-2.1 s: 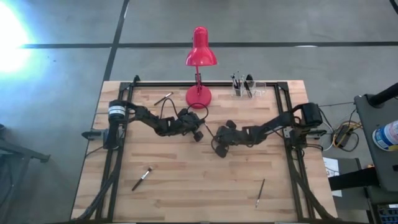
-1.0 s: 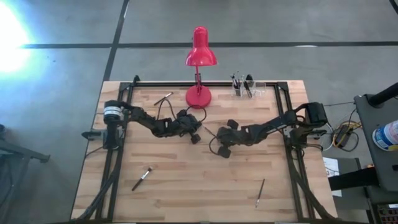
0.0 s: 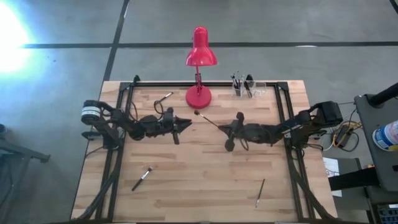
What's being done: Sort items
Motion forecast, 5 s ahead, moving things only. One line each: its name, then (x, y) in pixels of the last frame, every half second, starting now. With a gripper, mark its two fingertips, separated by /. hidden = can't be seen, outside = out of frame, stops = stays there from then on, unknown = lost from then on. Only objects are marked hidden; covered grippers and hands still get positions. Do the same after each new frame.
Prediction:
thin brush with dark round bristles: (207, 119) (206, 120) (204, 121) (200, 123) (197, 123) (197, 124) (198, 123) (202, 124) (206, 128) (209, 130) (222, 113)
robot's left gripper: (192, 121)/(192, 123) (196, 122)/(196, 124) (195, 121)/(195, 123) (197, 120)/(197, 122) (198, 122)/(197, 124) (198, 122)/(198, 125) (199, 124)/(199, 125) (208, 126)/(208, 126) (211, 132)/(211, 133) stops
robot's right gripper: (218, 127)/(218, 127) (217, 127)/(217, 127) (216, 129)/(216, 129) (209, 130)/(209, 130) (207, 130)/(207, 130) (207, 130)/(207, 130) (206, 131)/(206, 131) (209, 131)/(210, 126) (207, 132)/(208, 126) (206, 131)/(207, 130) (217, 119)/(217, 119)

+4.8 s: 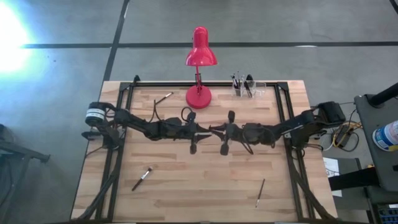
thin brush with dark round bristles: (210, 129) (239, 89) (254, 78) hidden hidden (258, 86) stops
robot's left gripper: (211, 132)/(211, 135) (210, 130)/(210, 134) (210, 130)/(210, 134) (209, 130)/(210, 134) (209, 130)/(210, 134) (209, 130)/(210, 134) (208, 132)/(208, 135) (199, 125)/(199, 125) (177, 98)/(177, 98) (173, 91)/(173, 91) (172, 90)/(173, 92)
robot's right gripper: (209, 129)/(209, 128) (240, 92)/(240, 92) (255, 76)/(255, 76) (255, 76)/(255, 76) (254, 81)/(255, 81) (255, 82)/(258, 80) (258, 84)/(258, 84) (248, 110)/(248, 110) (244, 118)/(244, 118) (241, 119)/(241, 119) (240, 120)/(240, 120)

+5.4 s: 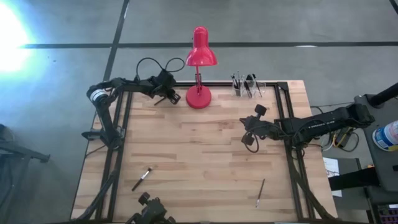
small black brush with silver ferrule: (164, 98) (162, 98) (164, 101) (178, 109) (199, 120) (204, 125) (204, 125) (211, 119) (240, 93) (257, 81) (257, 83)
robot's left gripper: (171, 92)/(173, 93) (171, 94)/(171, 94) (172, 91)/(172, 91) (178, 103)/(178, 103) (203, 118)/(203, 118) (206, 122)/(206, 122) (206, 122)/(206, 122) (205, 120)/(205, 122) (195, 118)/(195, 120) stops
robot's right gripper: (240, 120)/(240, 120) (240, 120)/(240, 120) (242, 120)/(242, 120) (234, 122)/(234, 122) (221, 122)/(222, 121) (207, 129)/(207, 121) (202, 127)/(202, 123) (206, 123)/(206, 122) (241, 89)/(242, 88) (258, 76)/(258, 76) (256, 80)/(256, 80)

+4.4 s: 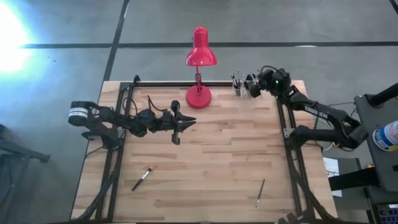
robot's left gripper: (195, 118)/(195, 120) (195, 118)/(196, 121) (196, 119)/(196, 121) (196, 118)/(196, 121) (196, 119)/(196, 121) (197, 121)/(197, 123) (199, 128)/(199, 128) stops
robot's right gripper: (257, 76)/(258, 76) (256, 79)/(256, 79) (256, 82)/(257, 82) (255, 84)/(256, 83) (259, 84)/(262, 82) (255, 105)/(255, 105) (251, 142)/(251, 142) (258, 178)/(258, 176) (260, 196)/(258, 191) (260, 202)/(259, 197) (261, 203)/(259, 199)

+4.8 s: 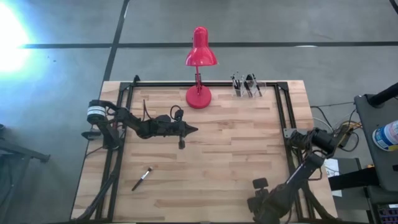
robot's right gripper: (261, 204)/(260, 199) (258, 201)/(256, 196) (254, 196)/(254, 194) (252, 190)/(252, 190) (239, 164)/(239, 164) (247, 109)/(247, 109) (262, 75)/(262, 75) (261, 72)/(261, 72) (257, 76)/(257, 76) (255, 77)/(258, 76) (253, 81)/(254, 81)

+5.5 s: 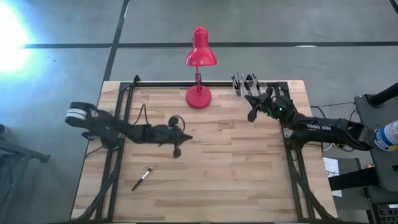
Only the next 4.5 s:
thick black brush with tan bristles: (142, 179) (142, 179) (142, 179) (141, 180) (140, 181) (140, 181) (142, 172) (186, 143) (205, 126) (210, 122)
robot's left gripper: (193, 137)/(193, 137) (165, 154)/(165, 154) (154, 162)/(156, 165) (151, 168)/(155, 172) (148, 167)/(152, 171) (146, 169)/(150, 172) (151, 165)/(151, 165) (192, 137)/(192, 137) (204, 120)/(204, 120) (210, 118)/(210, 118)
robot's right gripper: (245, 96)/(245, 96) (242, 102)/(242, 102) (242, 103)/(242, 103) (242, 103)/(242, 103) (242, 103)/(242, 103) (242, 103)/(242, 103) (242, 103)/(242, 103) (240, 108)/(240, 108) (230, 120)/(230, 117) (213, 125)/(213, 119)

